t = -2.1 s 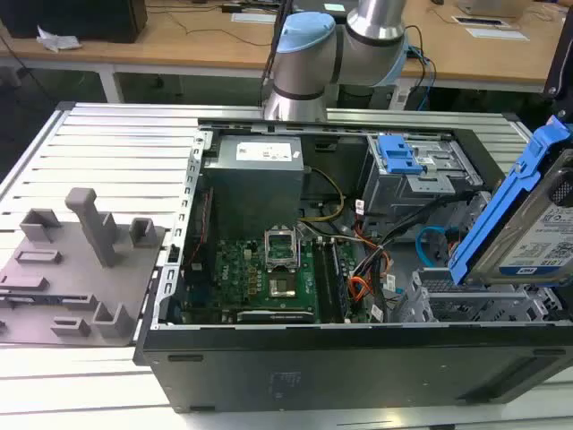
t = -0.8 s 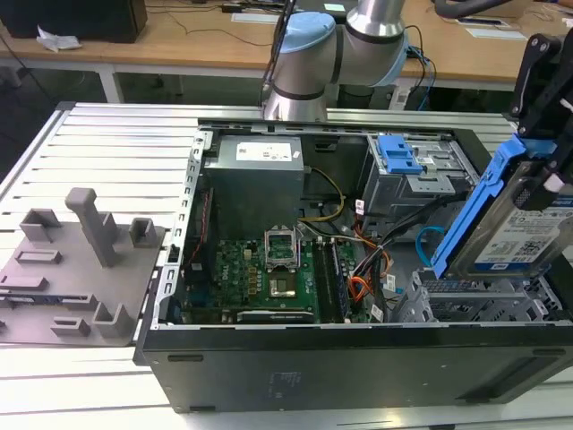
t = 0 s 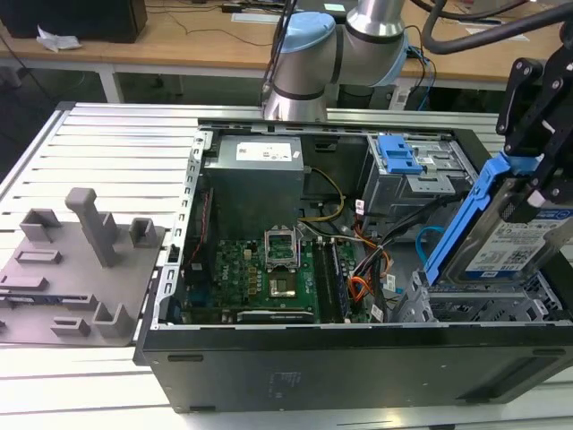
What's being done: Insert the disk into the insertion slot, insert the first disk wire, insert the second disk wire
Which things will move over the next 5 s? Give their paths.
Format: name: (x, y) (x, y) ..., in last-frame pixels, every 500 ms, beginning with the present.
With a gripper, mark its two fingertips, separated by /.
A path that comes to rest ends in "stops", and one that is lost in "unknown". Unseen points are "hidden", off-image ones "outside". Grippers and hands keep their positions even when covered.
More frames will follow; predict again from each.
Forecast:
hard disk in blue caddy: (515, 228) (511, 232) (506, 236) (503, 241) (500, 246) (493, 255) (468, 285) (458, 297) stops
black two-finger gripper: (513, 219)/(509, 206) (508, 227)/(504, 213) (503, 234)/(499, 220) (497, 241)/(494, 227) (494, 246)/(490, 233) (491, 250)/(487, 235) (490, 248)/(480, 228) (487, 244)/(478, 229) (484, 241)/(480, 234) (485, 243)/(481, 237) (484, 247)/(480, 241)

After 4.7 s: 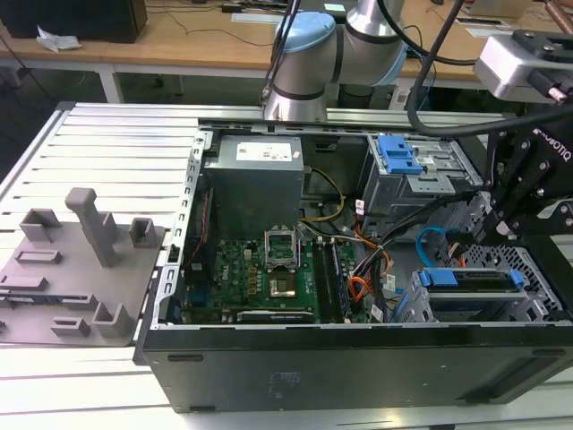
black two-finger gripper: (485, 245)/(482, 238) (483, 249)/(479, 242) (480, 253)/(477, 246) (477, 257)/(474, 250) (475, 259)/(473, 253) (475, 259)/(473, 253) (480, 259)/(477, 253) (485, 259)/(481, 253) (488, 255)/(484, 248) (490, 250)/(486, 244) (493, 246)/(489, 240)

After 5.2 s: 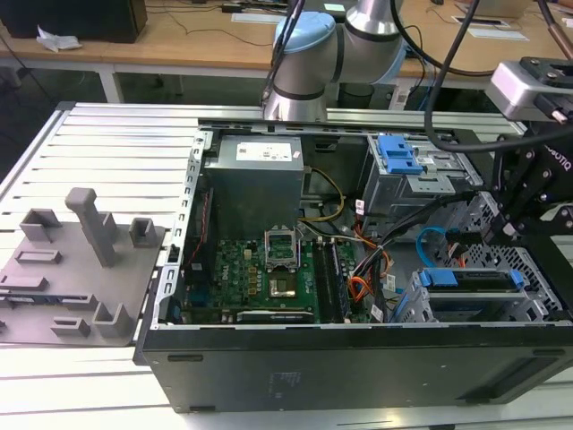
black two-finger gripper: (494, 245)/(490, 238) (493, 244)/(488, 235) (492, 244)/(485, 232) (491, 244)/(483, 229) (490, 244)/(481, 225) (479, 245)/(470, 227) (470, 247)/(463, 232) (467, 247)/(463, 238) (466, 247)/(463, 240) (466, 247)/(464, 241) (473, 250)/(470, 243)

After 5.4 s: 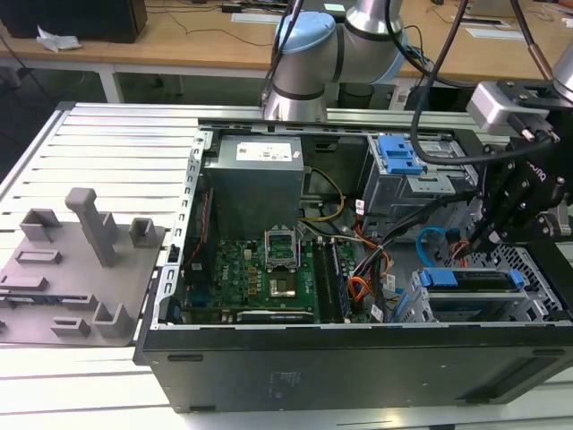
red and orange power cable with black connector: (461, 251) (464, 254) (466, 256) stops
black two-finger gripper: (478, 252)/(475, 245) (483, 258)/(477, 248) (485, 264)/(481, 253) (487, 267)/(483, 259) (487, 270)/(484, 262) (488, 273)/(485, 265) (489, 274)/(486, 267) (489, 276)/(487, 269) (488, 278)/(485, 271) stops

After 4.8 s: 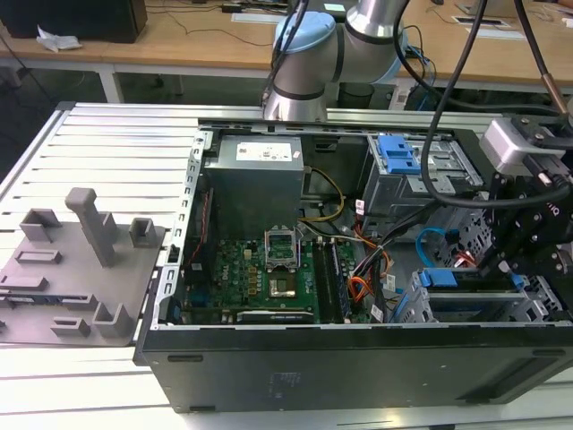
black two-finger gripper: (487, 280)/(484, 273) (488, 284)/(483, 268) (492, 284)/(485, 262) (498, 278)/(491, 256) (503, 272)/(495, 250) (507, 267)/(498, 245) (508, 263)/(499, 244) (506, 260)/(500, 247) (505, 257)/(501, 249) (496, 258)/(493, 252) (486, 261)/(482, 254)

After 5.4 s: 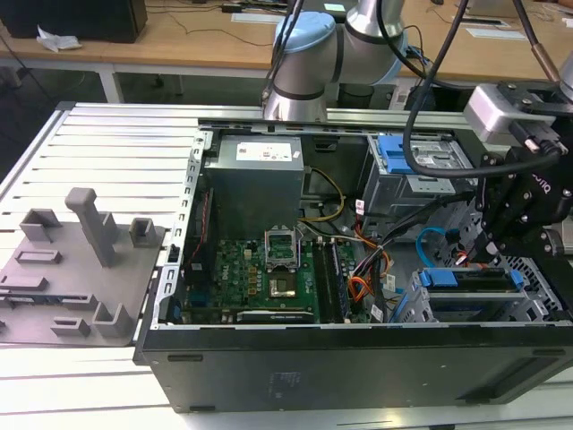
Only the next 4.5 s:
black two-finger gripper: (477, 262)/(474, 256) (477, 262)/(473, 256) (476, 262)/(473, 256) (474, 262)/(471, 255) (469, 258)/(465, 248) (464, 254)/(459, 242) (458, 251)/(453, 235) (453, 247)/(446, 229) (449, 245)/(443, 230) (447, 243)/(444, 236)

